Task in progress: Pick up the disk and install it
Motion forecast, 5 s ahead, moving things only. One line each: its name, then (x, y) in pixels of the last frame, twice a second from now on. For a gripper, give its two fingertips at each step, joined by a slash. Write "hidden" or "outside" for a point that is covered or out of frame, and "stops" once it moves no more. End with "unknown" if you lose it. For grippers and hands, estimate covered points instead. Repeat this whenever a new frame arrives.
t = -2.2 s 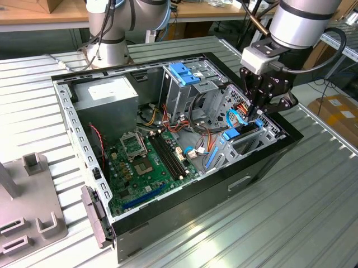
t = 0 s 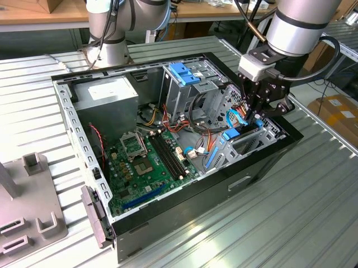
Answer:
gripper: (250, 119)/(252, 121) (250, 119)/(252, 121) (250, 119)/(252, 121) (250, 120)/(252, 122) (250, 120)/(252, 122) (248, 119)/(253, 123) (249, 118)/(254, 122) (250, 117)/(254, 121) (250, 116)/(255, 120) (253, 115)/(258, 119) (254, 114)/(259, 118)

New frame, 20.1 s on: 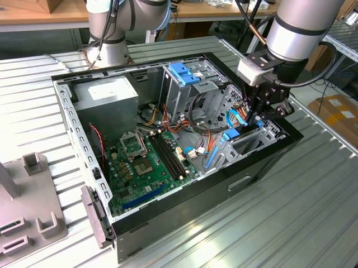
gripper: (251, 120)/(253, 122) (251, 121)/(253, 122) (250, 122)/(252, 123) (250, 122)/(252, 123) (249, 120)/(254, 125) (249, 118)/(255, 124) (251, 115)/(258, 120) (253, 112)/(259, 118) (250, 113)/(257, 119) stops

